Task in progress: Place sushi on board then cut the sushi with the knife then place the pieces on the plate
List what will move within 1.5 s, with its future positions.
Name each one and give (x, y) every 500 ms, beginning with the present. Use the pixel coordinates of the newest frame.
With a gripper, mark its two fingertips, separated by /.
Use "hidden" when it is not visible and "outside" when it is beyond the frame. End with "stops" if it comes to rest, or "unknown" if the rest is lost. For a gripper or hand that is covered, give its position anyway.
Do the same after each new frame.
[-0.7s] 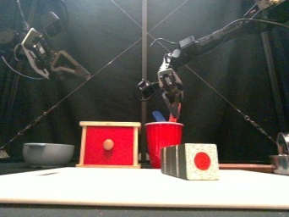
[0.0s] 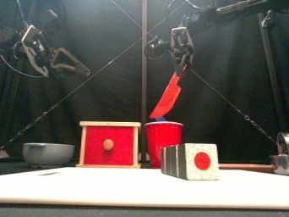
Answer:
red plastic knife: (168, 96) (162, 73) (161, 79) (163, 84)
left gripper: (89, 72)/(87, 76) (89, 61)/(88, 68) (96, 56)/(99, 70) (107, 54)/(111, 74)
right gripper: (180, 76)/(177, 74) (185, 60)/(182, 57) (191, 70)/(189, 66) (195, 76)/(193, 71)

